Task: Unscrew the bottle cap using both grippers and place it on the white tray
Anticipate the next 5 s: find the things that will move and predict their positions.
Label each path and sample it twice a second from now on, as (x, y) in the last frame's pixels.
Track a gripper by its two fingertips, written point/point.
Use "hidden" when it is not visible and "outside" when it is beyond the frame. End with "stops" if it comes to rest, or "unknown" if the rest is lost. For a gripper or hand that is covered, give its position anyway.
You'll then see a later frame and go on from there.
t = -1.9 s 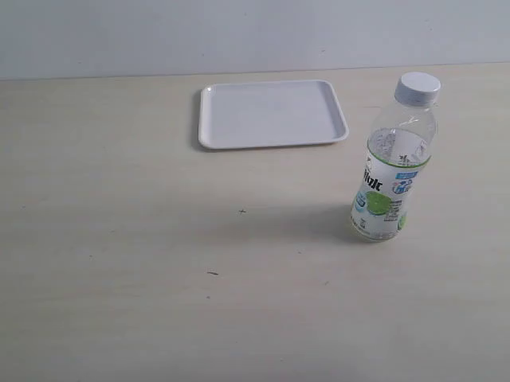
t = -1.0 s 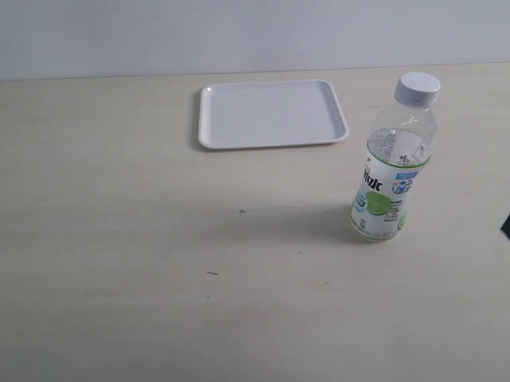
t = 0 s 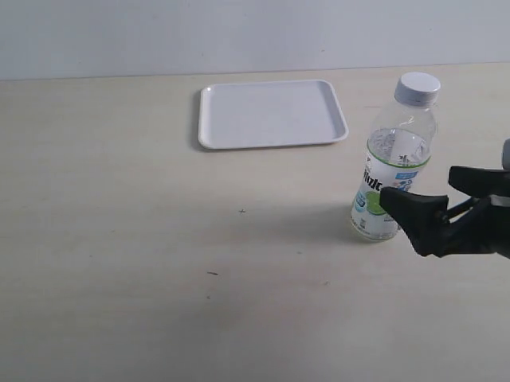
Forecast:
clear plastic bottle with lime label: (394, 167) (381, 162) (380, 162) (380, 162) (379, 163) (376, 166) (373, 168) stops
white bottle cap: (418, 89) (401, 85) (400, 84) (400, 84) (399, 85) (393, 89) (388, 94) (386, 95) (386, 95) (385, 96) (382, 98)
robot's left gripper: outside outside outside outside outside outside outside outside (130, 81)/(130, 82) (252, 32)/(315, 42) (311, 56)/(371, 64)
robot's right gripper: (379, 196)/(445, 176) (346, 206)/(398, 183) (336, 187)/(384, 164) (340, 182)/(382, 159) (343, 175)/(385, 155) (345, 176)/(375, 159) (340, 185)/(368, 158) stops

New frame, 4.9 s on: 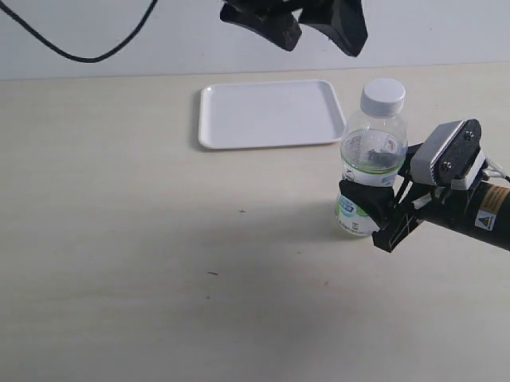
white bottle cap: (382, 98) (381, 99) (381, 99) (381, 99) (381, 99) (380, 99) (377, 99) (375, 100) (374, 101) (373, 103) (377, 103)
robot's left gripper: (300, 47)/(360, 50) (342, 47)/(406, 66) (353, 68)/(411, 99) (359, 64)/(416, 94) (357, 64)/(416, 93) (352, 74)/(411, 101) (360, 78)/(406, 99) (361, 83)/(403, 102) (359, 85)/(401, 103) (354, 92)/(402, 100) (356, 104)/(408, 92)

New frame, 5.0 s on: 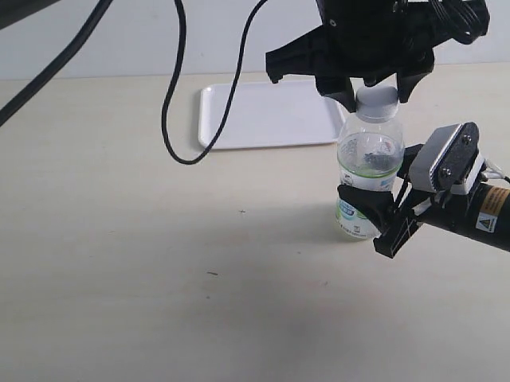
white bottle cap: (377, 103) (379, 103) (374, 106) (369, 110) stops
robot's left gripper: (356, 104)/(408, 92) (358, 105)/(409, 90) (355, 68)/(439, 74) (357, 37)/(438, 49) (326, 53)/(396, 78) (322, 83)/(387, 112) (325, 96)/(385, 124) (340, 92)/(390, 113) (339, 107)/(387, 129) (338, 108)/(387, 130) (346, 110)/(396, 131)

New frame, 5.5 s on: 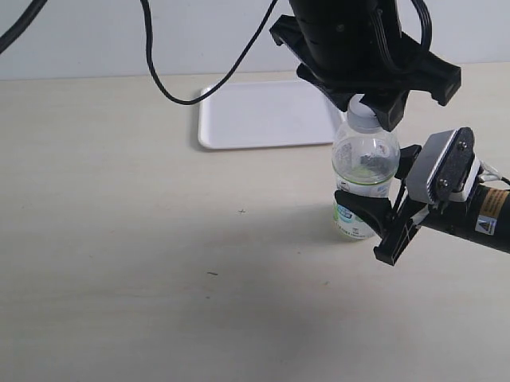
white bottle cap: (367, 112) (367, 113) (365, 113) (363, 111) (359, 107) (357, 106) (352, 107) (350, 107) (353, 108) (356, 111) (358, 112)
robot's left gripper: (353, 102)/(399, 121) (353, 103)/(395, 120) (350, 105)/(394, 119) (341, 115)/(392, 115) (340, 123)/(388, 106) (339, 119)/(384, 108) (298, 89)/(376, 108) (314, 106)/(379, 131) (336, 107)/(404, 131) (339, 105)/(404, 128) (346, 106)/(388, 120)

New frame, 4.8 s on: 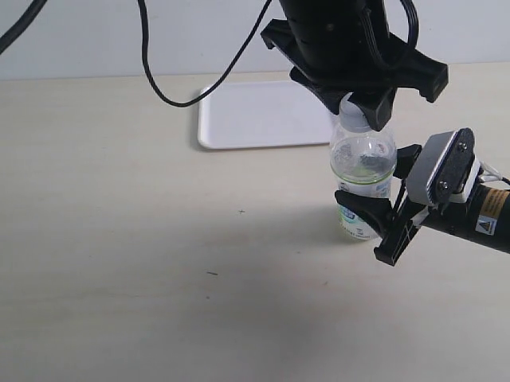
white bottle cap: (358, 112) (356, 111) (353, 110) (351, 107) stops
robot's left gripper: (347, 106)/(388, 121) (343, 108)/(386, 121) (332, 112)/(380, 112) (331, 121)/(379, 105) (314, 123)/(398, 100) (307, 96)/(402, 111) (324, 91)/(387, 111) (328, 101)/(382, 119) (332, 102)/(378, 118) (334, 102)/(375, 116) (329, 100)/(379, 117)

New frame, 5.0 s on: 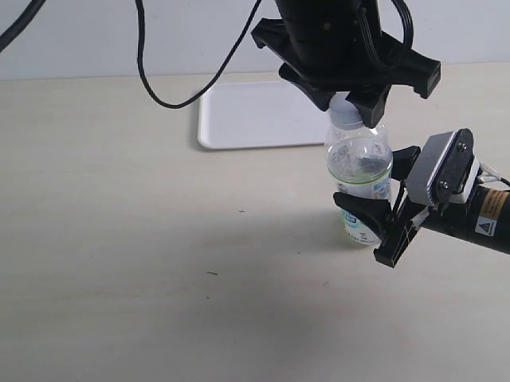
robot's left gripper: (329, 100)/(379, 117) (334, 98)/(376, 112) (332, 100)/(375, 112) (328, 107)/(377, 106) (329, 118)/(376, 98) (330, 121)/(375, 95) (307, 120)/(413, 97) (308, 60)/(384, 107) (314, 69)/(376, 124) (331, 70)/(371, 105) (331, 80)/(370, 114)

